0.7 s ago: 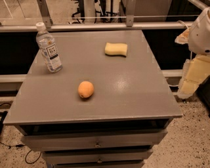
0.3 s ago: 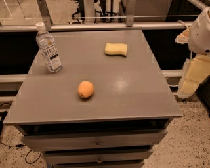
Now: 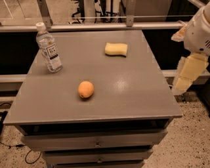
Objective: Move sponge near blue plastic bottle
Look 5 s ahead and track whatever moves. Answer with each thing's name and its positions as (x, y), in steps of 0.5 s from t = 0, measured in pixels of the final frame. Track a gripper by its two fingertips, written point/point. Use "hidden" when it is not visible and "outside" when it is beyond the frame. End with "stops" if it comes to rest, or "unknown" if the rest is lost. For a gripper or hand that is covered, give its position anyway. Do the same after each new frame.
yellow sponge: (116, 50) (116, 50) (116, 50) (116, 50) (116, 50) (116, 50) (115, 50) (105, 47) (96, 44) (85, 45) (76, 52)
robot gripper with yellow fingers: (176, 93)/(173, 39) (148, 82)/(150, 37) (129, 69)/(137, 32) (118, 58)/(131, 28) (114, 54)/(128, 29) (114, 54)/(126, 35) (117, 53)/(122, 44) (108, 50)/(112, 41) (99, 47)/(102, 37) (89, 48)/(91, 38) (80, 56)/(80, 45)

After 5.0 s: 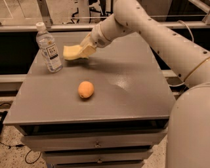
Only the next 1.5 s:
yellow sponge: (76, 52) (73, 57) (73, 59) (73, 60)
robot gripper with yellow fingers: (80, 56)/(80, 45) (77, 60)/(77, 49) (76, 61)/(77, 50) (80, 67)/(83, 41)

